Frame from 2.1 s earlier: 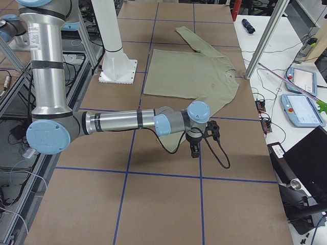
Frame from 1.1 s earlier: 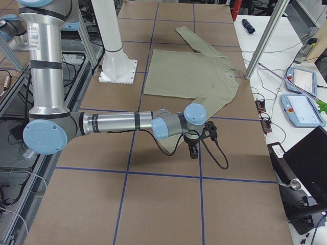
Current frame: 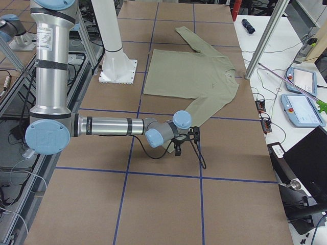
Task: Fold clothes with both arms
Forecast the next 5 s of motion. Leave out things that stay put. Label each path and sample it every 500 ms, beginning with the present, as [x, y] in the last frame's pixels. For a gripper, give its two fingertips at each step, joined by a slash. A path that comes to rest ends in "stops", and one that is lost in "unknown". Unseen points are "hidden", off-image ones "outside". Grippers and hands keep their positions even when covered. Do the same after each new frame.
olive green long-sleeve shirt: [192, 81] [192, 81] [192, 81] [192, 81] [192, 81] [192, 79] [192, 77] [192, 75] [192, 74] stops
robot's right gripper: [176, 139]/[177, 153] [174, 140]/[172, 153] [173, 144]/[171, 153] [172, 146]/[170, 154] [171, 148]/[170, 152] [171, 147]/[171, 147] [179, 120]/[179, 121] [196, 74]/[196, 74] [200, 43]/[200, 43] [197, 42]/[197, 42] [201, 45]/[200, 45]

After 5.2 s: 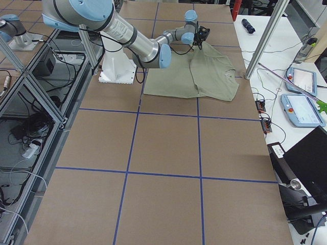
robot's left gripper: outside outside outside/[191, 0] [191, 11]/[190, 14] [188, 19]/[187, 22] [186, 23]/[186, 25] [186, 25]/[185, 27] [185, 26]/[184, 29] stops
robot's right gripper: [200, 45]/[200, 45] [201, 40]/[198, 46] [208, 38]/[203, 47] [208, 46]/[202, 56] [204, 53]/[198, 64] [203, 54]/[197, 65] [202, 55]/[196, 65] [204, 58]/[197, 68] [206, 62]/[200, 73] stops

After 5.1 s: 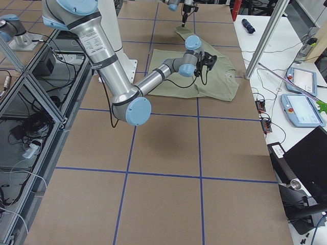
robot's left gripper: [183, 28]/[183, 28] [191, 28]/[191, 28] [204, 41]/[204, 41] [208, 66]/[208, 66] [207, 76]/[207, 76] [203, 79]/[205, 80] [199, 75]/[202, 74] [188, 57]/[190, 56] [183, 46]/[185, 45] [180, 44]/[182, 43] [180, 44]/[182, 43]
robot's right gripper: [207, 65]/[201, 76] [207, 79]/[202, 91] [207, 93]/[203, 106] [205, 105]/[202, 119] [203, 108]/[199, 122] [203, 108]/[199, 122] [199, 99]/[195, 112] [184, 84]/[178, 96] [164, 78]/[157, 88] [151, 85]/[143, 93] [148, 87]/[141, 94]

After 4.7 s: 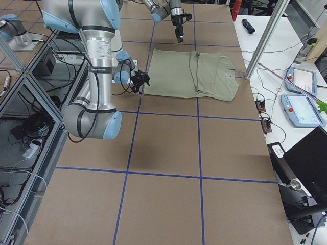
robot's left gripper: [180, 44]/[182, 43] [180, 44]/[182, 43] [180, 44]/[182, 43] [180, 44]/[182, 43] [180, 43]/[182, 42] [178, 44]/[180, 43] [167, 47]/[169, 48] [159, 47]/[160, 50] [154, 50]/[155, 54] stops
robot's right gripper: [149, 86]/[141, 94] [148, 87]/[141, 94] [148, 88]/[141, 96] [147, 90]/[141, 96] [145, 93]/[144, 94] stops

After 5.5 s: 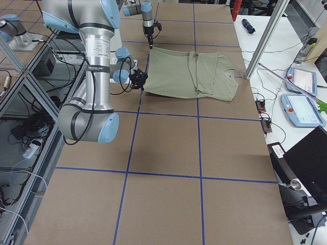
olive green long-sleeve shirt: [190, 75] [192, 75] [193, 75] [196, 75] [201, 75] stops
robot's left gripper: [152, 50]/[152, 50] [143, 43]/[143, 43] [156, 39]/[156, 39] [182, 40]/[183, 40] [198, 39]/[198, 39] [205, 46]/[205, 46] [207, 49]/[207, 50] stops
robot's right gripper: [143, 90]/[143, 90] [137, 86]/[136, 87] [153, 84]/[153, 84] [181, 81]/[180, 81] [202, 85]/[202, 85] [213, 92]/[213, 92] [216, 93]/[216, 94] [217, 94]/[217, 94] [218, 93]/[218, 93] [221, 92]/[220, 92] [222, 93]/[221, 93]

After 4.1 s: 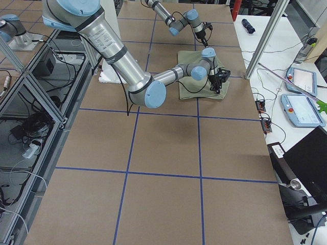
robot's right gripper: [218, 93]/[218, 93] [221, 92]/[221, 92] [222, 94]/[221, 94] [223, 91]/[221, 94] [219, 86]/[216, 91] [197, 88]/[192, 95] [189, 91]/[183, 98] [187, 94]/[183, 99] [186, 96]/[182, 100] [185, 97]/[183, 99] [183, 96]/[183, 96]

